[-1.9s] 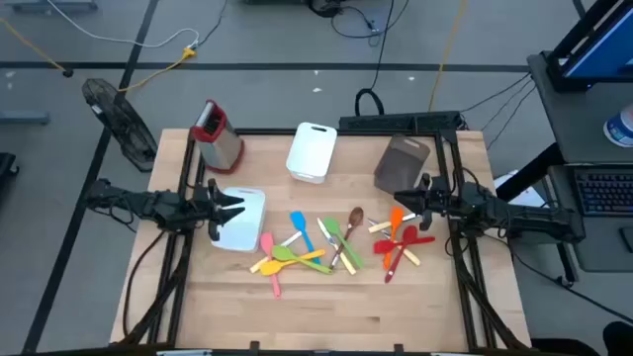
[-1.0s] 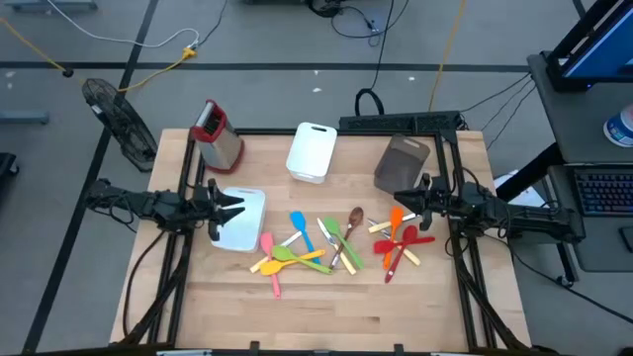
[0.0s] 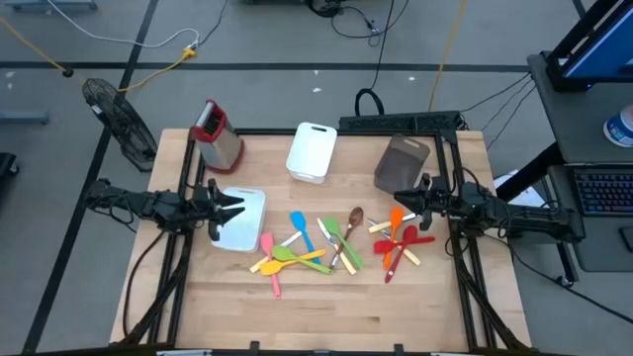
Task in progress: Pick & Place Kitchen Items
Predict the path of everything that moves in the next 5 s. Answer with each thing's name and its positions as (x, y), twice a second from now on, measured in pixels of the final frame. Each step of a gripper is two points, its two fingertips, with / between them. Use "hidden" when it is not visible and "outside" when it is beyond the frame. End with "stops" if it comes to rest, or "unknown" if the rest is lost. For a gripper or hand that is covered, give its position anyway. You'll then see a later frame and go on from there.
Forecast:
robot's right gripper: (394, 197)/(394, 194) (394, 197)/(394, 194) (394, 197)/(394, 194) (394, 195)/(394, 193) (395, 193)/(395, 191) (396, 191)/(396, 189) (391, 199)/(391, 197) (390, 210)/(389, 207) (382, 215)/(381, 211) (363, 243)/(362, 235) (354, 251)/(354, 235)

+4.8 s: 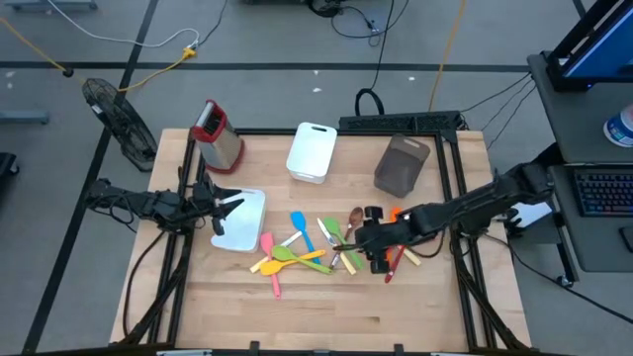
green spatula: (342, 240) (342, 240) (342, 240) (342, 240) (342, 240) (342, 240) (341, 240) (340, 239) (339, 241) (339, 242) (348, 226)
robot's right gripper: (358, 250)/(357, 237) (355, 251)/(358, 236) (353, 251)/(357, 238) (350, 254)/(354, 241) (349, 255)/(354, 242) (349, 255)/(353, 243) (348, 257)/(353, 245) (347, 258)/(352, 246) (349, 255)/(351, 249) (349, 253)/(350, 250) (351, 240)/(352, 238)

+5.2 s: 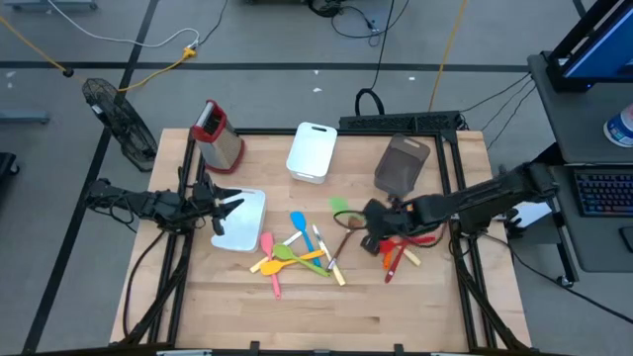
green spatula: (355, 216) (390, 178) (398, 170) (402, 165) (398, 170) (395, 176) stops
robot's right gripper: (368, 223)/(369, 221) (398, 190)/(400, 189) (400, 178)/(403, 179) (397, 177)/(399, 178) (396, 172)/(400, 174) (393, 173)/(399, 175) (393, 173)/(397, 174) (389, 195)/(390, 195) (388, 220)/(388, 220) (389, 236)/(389, 236) (391, 243)/(391, 243)

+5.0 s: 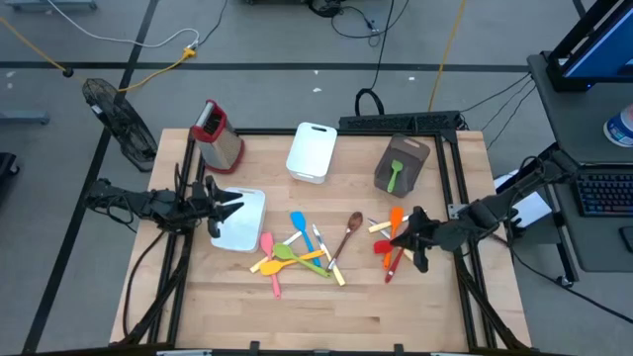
robot's left gripper: (243, 196)/(244, 204) (247, 198)/(248, 206) (259, 198)/(261, 207) (277, 211)/(279, 221) (278, 242)/(281, 250) (271, 264)/(276, 270) (282, 267)/(283, 276) stops

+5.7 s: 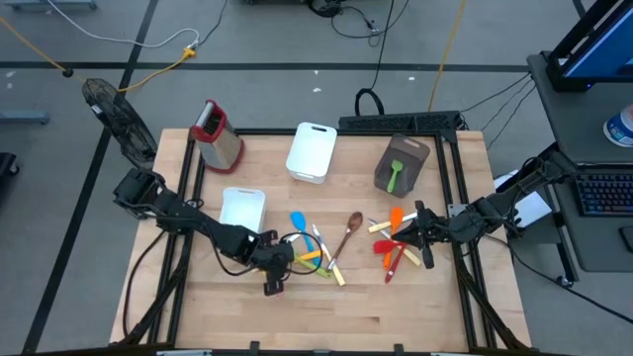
yellow spatula: (290, 263) (290, 262) (290, 261) (290, 260) (291, 261) (292, 261) (292, 264) (290, 263) (287, 258) (295, 255) (304, 241)
green spoon: (299, 259) (299, 259) (300, 258) (300, 258) (300, 260) (300, 261) (300, 261) (301, 264) (301, 262) (310, 256) (328, 252)
robot's left gripper: (287, 264)/(288, 273) (288, 266)/(289, 275) (290, 263)/(291, 272) (288, 258)/(289, 267) (288, 258)/(289, 267) (288, 259)/(289, 268) (288, 264)/(289, 269) (288, 266)/(288, 268) (284, 263)/(285, 263) (297, 260)/(297, 260) (304, 245)/(304, 245)

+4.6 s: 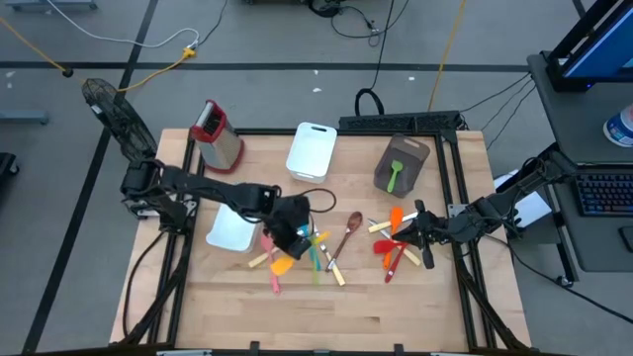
yellow spatula: (298, 254) (306, 238) (324, 231) (342, 224) (337, 217) (327, 210) (321, 210) (321, 221) (325, 221) (329, 224) (331, 226)
green spoon: (313, 254) (331, 251) stops
brown spoon: (346, 238) (361, 243) stops
robot's left gripper: (299, 257)/(299, 258) (306, 244)/(306, 245) (330, 241)/(330, 241) (342, 228)/(342, 228) (330, 211)/(330, 211) (320, 210)/(321, 210) (321, 216)/(321, 216) (321, 226)/(321, 226) (325, 227)/(325, 227) (328, 235)/(329, 235) (328, 228)/(330, 232)
robot's right gripper: (392, 238)/(392, 238) (392, 238)/(392, 238) (386, 245)/(386, 245) (370, 226)/(370, 224) (359, 224)/(361, 213) (349, 220)/(350, 212) (336, 216)/(336, 210) (330, 213)/(327, 209) (329, 213)/(328, 210) (332, 207)/(332, 207) (338, 202)/(338, 202)

